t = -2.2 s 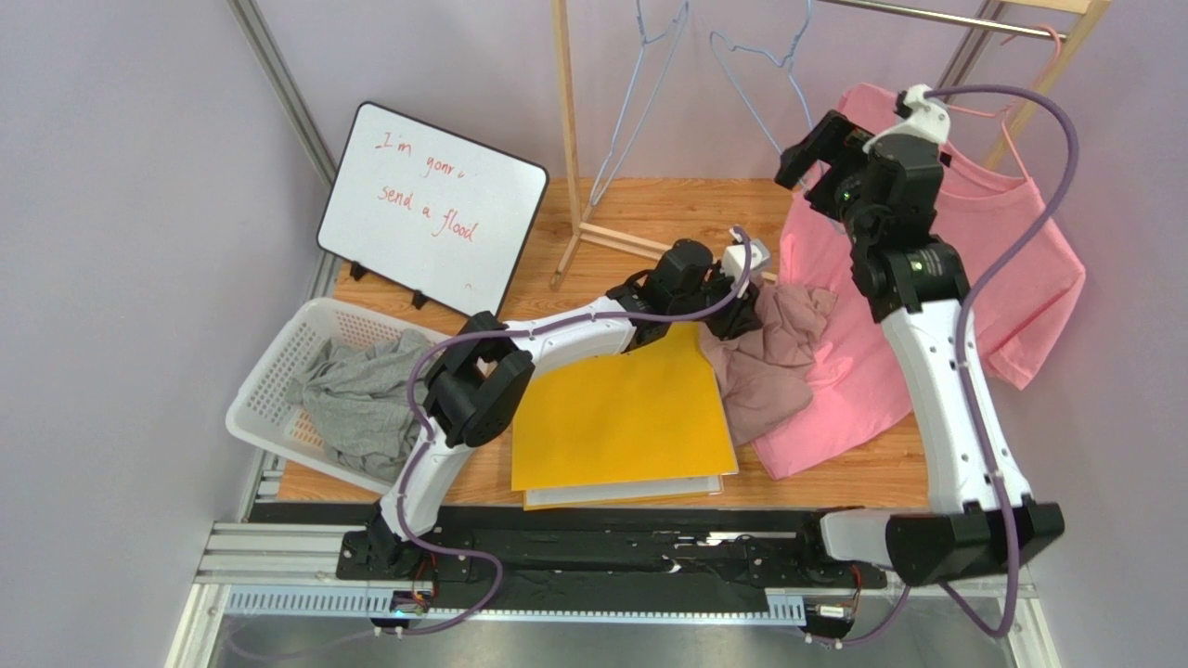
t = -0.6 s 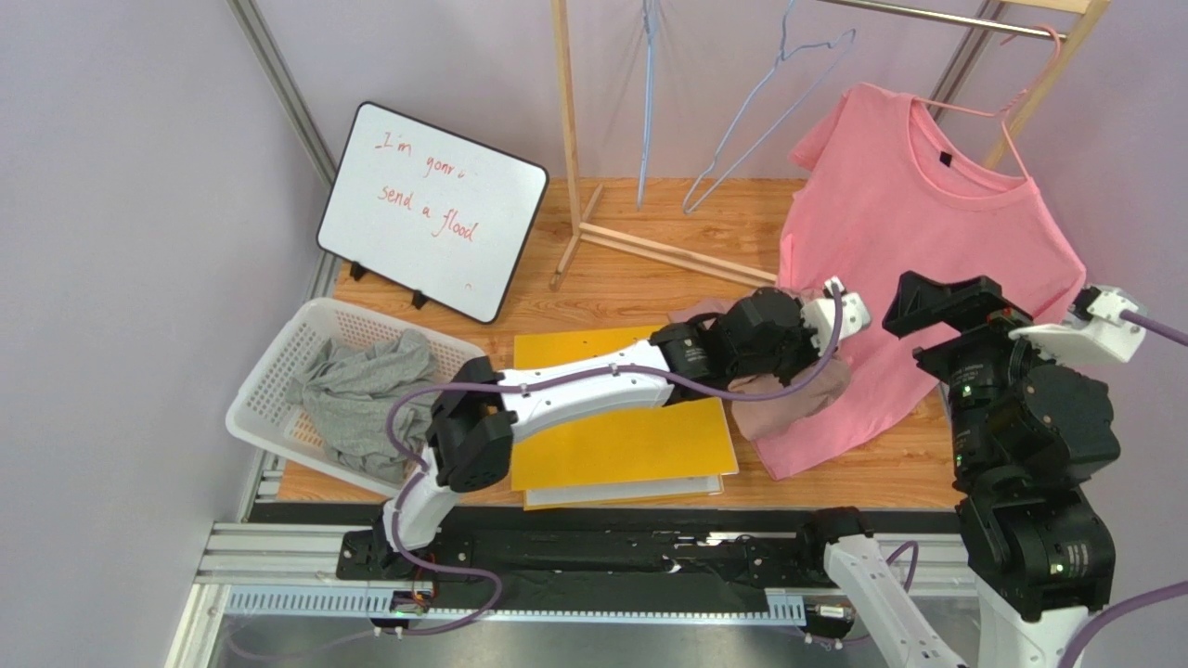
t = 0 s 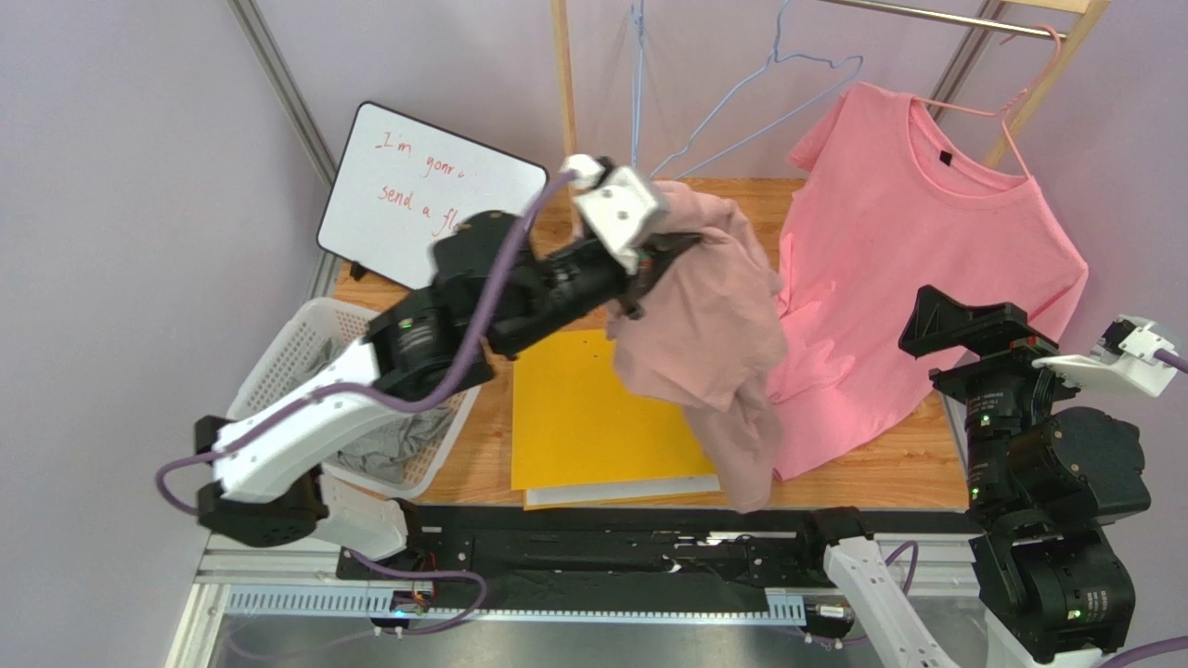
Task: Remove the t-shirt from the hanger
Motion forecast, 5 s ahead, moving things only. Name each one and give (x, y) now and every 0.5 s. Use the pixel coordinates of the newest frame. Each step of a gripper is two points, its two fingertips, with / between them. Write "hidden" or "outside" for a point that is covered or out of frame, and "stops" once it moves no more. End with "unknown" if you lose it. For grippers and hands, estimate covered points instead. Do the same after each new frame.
mauve t-shirt: (702, 330) (338, 288) (360, 340) (390, 395) (389, 400) (386, 400) (382, 406) (377, 408) stops
robot's left gripper: (698, 230)/(698, 230) (292, 156)/(292, 156) (346, 265)/(346, 265) (347, 368)/(347, 368) (344, 407)/(371, 364) (315, 387)/(346, 333) (328, 333)/(359, 288) (456, 301)/(508, 279) (661, 333)/(691, 361) (692, 361)/(710, 401) (692, 381)/(712, 420)
robot's right gripper: (925, 285)/(984, 323) (892, 285)/(949, 316) (876, 285)/(932, 314) (873, 286)/(932, 314) (861, 283)/(922, 308) (855, 281)/(914, 305) (851, 275)/(910, 299) (864, 251)/(930, 276) (966, 105)/(1042, 137) (1000, 116)/(1055, 135) (985, 124)/(1015, 131)

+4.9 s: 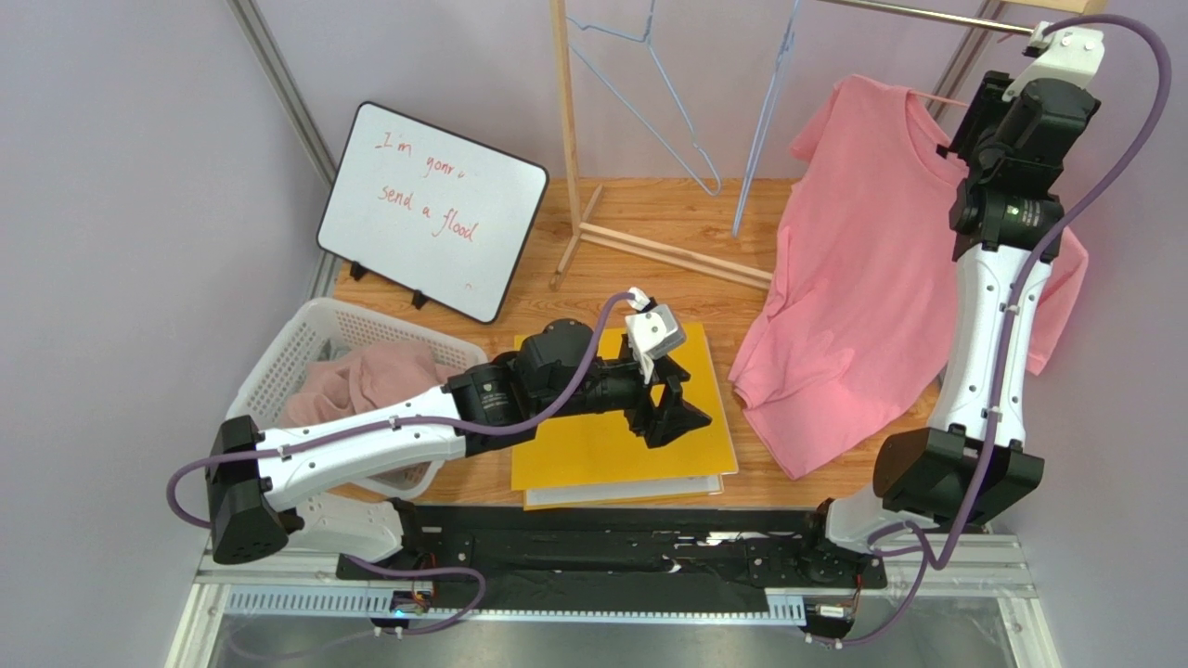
pink t-shirt: (898, 276) (865, 264) (861, 285) (851, 287) (840, 281) (839, 266) (818, 225) (810, 233) (827, 313) (809, 345) (806, 349)
pink wire hanger: (976, 143) (969, 143) (971, 152) (967, 152) (953, 142) (933, 127) (911, 105) (899, 135) (919, 239) (898, 280) (895, 286)
blue wire hanger: (646, 85) (620, 82) (625, 82) (618, 84) (628, 80) (620, 85) (629, 85) (626, 85) (620, 87) (630, 87) (618, 87)
blue wire hanger: (767, 108) (745, 108) (752, 117) (743, 117) (756, 115) (747, 113) (765, 124) (755, 116) stops
wooden clothes rack: (815, 148) (793, 158) (794, 160) stops
robot's left gripper: (691, 380)/(710, 420) (707, 407)/(727, 450) (705, 405)/(726, 447) (708, 411)/(729, 452) (704, 412)/(725, 454) (697, 410)/(718, 452) (692, 411)/(714, 453) (695, 411)/(717, 455) (751, 381)/(772, 436) (804, 372)/(818, 436) (836, 354)/(856, 416)
robot's right gripper: (985, 121)/(1021, 129) (969, 144)/(982, 148) (943, 163)/(987, 180) (933, 173)/(951, 180) (924, 152)/(924, 152) (915, 136)/(915, 136) (894, 124)/(894, 124) (880, 150)/(880, 150) (898, 250)/(898, 250) (871, 285)/(872, 285) (866, 287)/(866, 287)

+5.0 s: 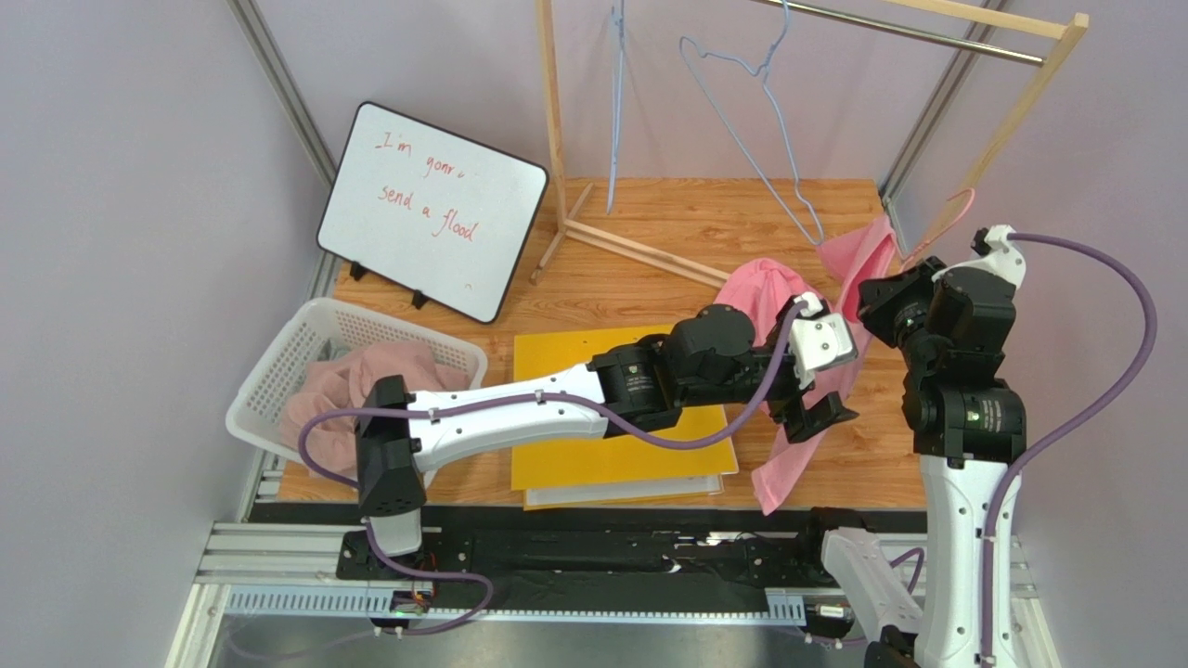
pink t-shirt: (806, 349) (820, 323) (835, 356) (830, 343) (827, 338) (831, 323) (818, 326) (810, 325) (816, 323) (824, 329) (853, 338)
pink wire hanger: (895, 286) (902, 264) (920, 289) (885, 265) (871, 249) (891, 228) (891, 207) (901, 201) (899, 200) (905, 211) (919, 237)
blue wire hanger: (616, 87) (631, 89) (744, 111) (732, 109) (728, 115) (710, 117) (703, 117) (723, 112) (707, 115) stops
blue wire hanger: (755, 121) (765, 126) (858, 144) (844, 151) (833, 148) (815, 145) (822, 150) (830, 149) (820, 148) stops
wooden clothes rack: (800, 165) (824, 174) (868, 193) stops
robot's left gripper: (837, 353)/(857, 415) (826, 361)/(826, 361) (812, 356)/(812, 356) (795, 352)/(795, 352) (759, 368)/(777, 394) (738, 408)/(738, 408) (718, 411)/(718, 411) (704, 430)/(704, 430) (709, 441)/(709, 441) (742, 438)/(742, 438) (794, 406)/(794, 406)
robot's right gripper: (867, 287)/(867, 287) (866, 286)/(867, 287) (851, 283)/(872, 295) (834, 273)/(834, 273) (829, 262)/(829, 262) (845, 243)/(845, 243) (850, 218)/(850, 218) (875, 201)/(875, 201) (881, 189)/(881, 189) (883, 199)/(883, 199) (893, 216)/(893, 216)

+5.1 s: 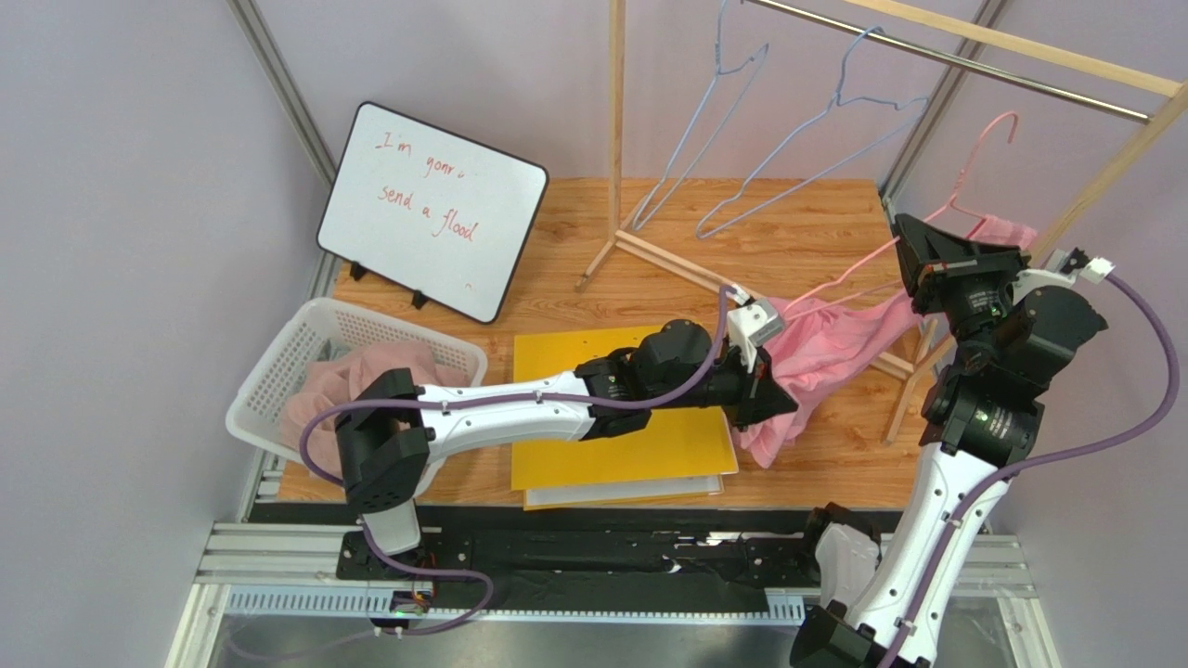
pink t-shirt: (858, 340) (821, 365) (820, 362) (820, 364) (821, 364) (822, 365) (802, 364) (751, 395) (733, 379) (735, 385) (755, 347)
pink wire hanger: (921, 241) (866, 249) (874, 221) (907, 186) (923, 166) (910, 176) (892, 164) (898, 167) (890, 176) (884, 185) (909, 172)
robot's left gripper: (796, 402)/(796, 402) (781, 396)/(781, 396) (769, 376)/(769, 376) (762, 399)/(762, 399) (762, 400)/(762, 400) (759, 405)/(759, 405) (759, 373)/(759, 373) (751, 312)/(751, 312) (770, 256)/(770, 256) (800, 279)/(800, 279) (684, 361)/(685, 362)
robot's right gripper: (893, 219)/(893, 219) (852, 227)/(852, 227) (846, 219)/(846, 219) (878, 185)/(878, 185) (886, 171)/(886, 171) (882, 171)/(900, 189) (883, 209)/(933, 242) (760, 300)/(803, 290) (724, 366)/(750, 323) (727, 340)/(749, 318) (785, 284)/(785, 284)

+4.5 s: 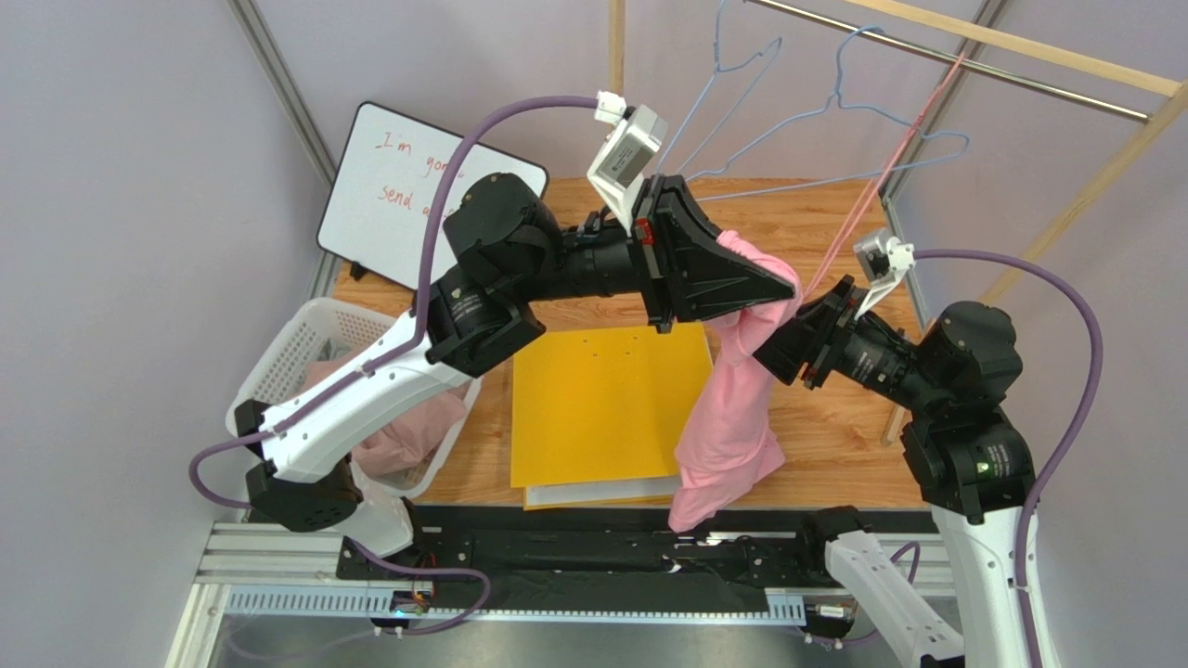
pink t-shirt: (735, 386) (757, 344) (792, 352) (748, 342) (585, 313) (386, 339) (386, 405) (386, 414) (381, 408) (370, 403) (358, 399)
pink wire hanger: (884, 186) (911, 171) (906, 178) (908, 175) (899, 178) (904, 178) (893, 178) (898, 174) stops
robot's left gripper: (792, 287)/(792, 287) (700, 362)/(702, 368) (774, 366)/(794, 419) (799, 349)/(799, 349) (605, 271)/(605, 271) (382, 306)/(382, 306) (363, 389)/(363, 389) (357, 409)/(364, 371) (322, 417)/(333, 366) (403, 353)/(444, 310) (520, 413)/(552, 426)
robot's right gripper: (733, 330)/(744, 320) (794, 280)/(794, 280) (802, 278)/(803, 278) (800, 302)/(806, 296) (802, 316)/(851, 291) (795, 310)/(847, 290) (793, 312)/(845, 290) (783, 314)/(834, 294) (769, 316)/(817, 296) (737, 331)/(777, 323) (704, 421)/(731, 419)

